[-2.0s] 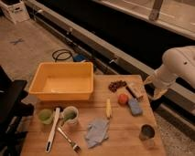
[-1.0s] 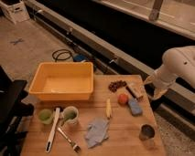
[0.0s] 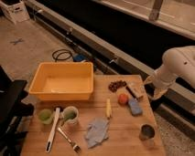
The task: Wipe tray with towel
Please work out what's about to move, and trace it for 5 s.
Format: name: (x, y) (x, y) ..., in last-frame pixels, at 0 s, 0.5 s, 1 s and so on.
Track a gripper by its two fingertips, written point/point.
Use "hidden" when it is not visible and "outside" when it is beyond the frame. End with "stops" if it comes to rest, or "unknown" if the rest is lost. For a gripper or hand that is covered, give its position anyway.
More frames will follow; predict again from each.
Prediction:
robot's right gripper: (155, 100)/(143, 84) (155, 100)/(143, 84) (144, 100)/(131, 85) (123, 104)/(107, 92) (108, 111)/(90, 103) (108, 111)/(90, 102) (105, 112)/(86, 105) (102, 126)/(84, 119) (102, 132)/(84, 124) (101, 132)/(84, 124) (103, 134)/(87, 125)

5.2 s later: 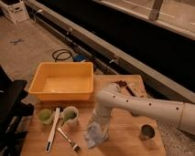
grey-blue cloth towel: (97, 133) (97, 134) (96, 135) (96, 135) (94, 125) (102, 102) (96, 76) (83, 65) (74, 65) (74, 65) (70, 68)
robot's right gripper: (102, 135)/(86, 126) (101, 138)/(86, 130) (98, 139)/(87, 133) (92, 133)/(91, 133) (92, 125)/(91, 125) (97, 103)/(95, 103) (94, 76)/(93, 76) (76, 65)/(75, 64) (70, 66)/(68, 65) (70, 66)/(69, 65) (63, 66)/(62, 66)

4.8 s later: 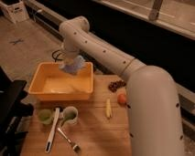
grey-blue cloth towel: (73, 65) (67, 73) (66, 79) (68, 82) (69, 83) (70, 86) (77, 86) (78, 81) (74, 82) (72, 85) (74, 84)
robot's right gripper: (68, 65)/(66, 65) (59, 72)/(58, 71) (63, 80)/(62, 79) (65, 83)/(64, 82) (65, 83)/(64, 82) (68, 89)/(67, 88) (74, 87)/(73, 87) (74, 81)/(73, 80) (70, 82)/(69, 81) (70, 90)/(69, 89) (77, 86)/(76, 85)

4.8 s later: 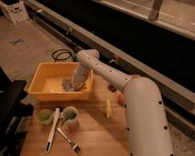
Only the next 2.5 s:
robot's right gripper: (75, 89)/(74, 88) (76, 83)/(75, 82) (68, 85)/(67, 84) (68, 89)/(67, 89) (78, 84)/(77, 83) (71, 82)/(70, 81)

